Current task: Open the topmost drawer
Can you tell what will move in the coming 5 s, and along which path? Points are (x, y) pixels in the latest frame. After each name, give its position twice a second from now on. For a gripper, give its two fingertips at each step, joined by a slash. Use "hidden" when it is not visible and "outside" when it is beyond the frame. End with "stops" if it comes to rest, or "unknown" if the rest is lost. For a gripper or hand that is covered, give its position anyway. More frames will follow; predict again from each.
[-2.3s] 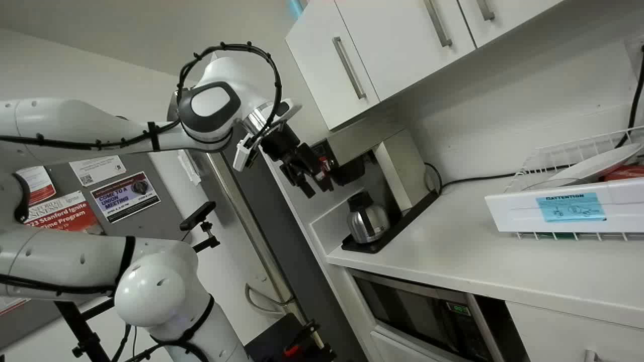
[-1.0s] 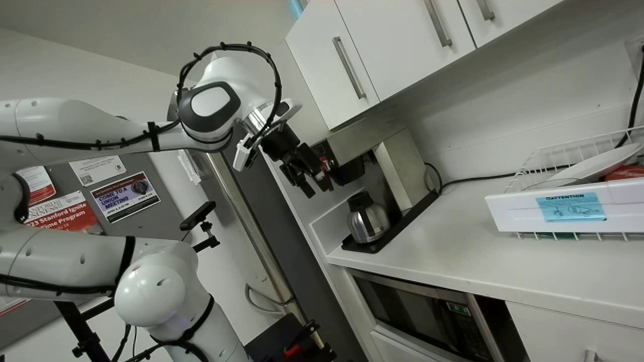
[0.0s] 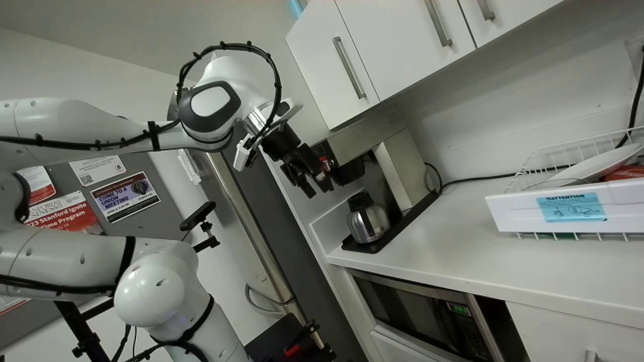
gripper: (329, 189)/(314, 195) (350, 214)/(335, 206) (399, 289)/(384, 255) (411, 296)/(396, 261) (433, 334)/(412, 277) (463, 351)/(435, 282) outside/(446, 296) outside/(473, 310) outside outside outside/(576, 361)

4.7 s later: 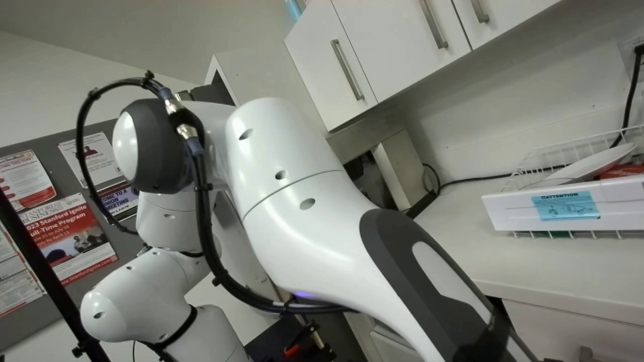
gripper: outside outside/(581, 356) outside outside outside outside/(616, 354) outside/(617, 347) outside outside outside outside

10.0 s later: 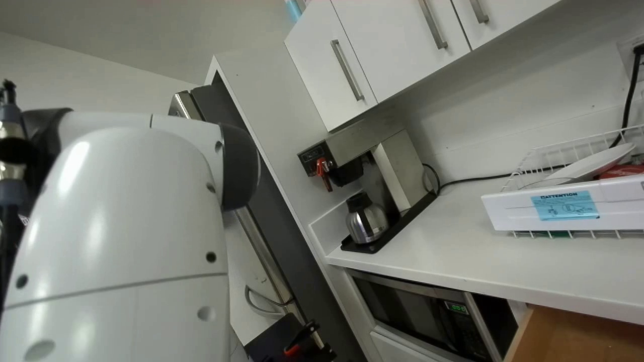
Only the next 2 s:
gripper: outside outside outside outside/(481, 319) (521, 332)/(466, 284)

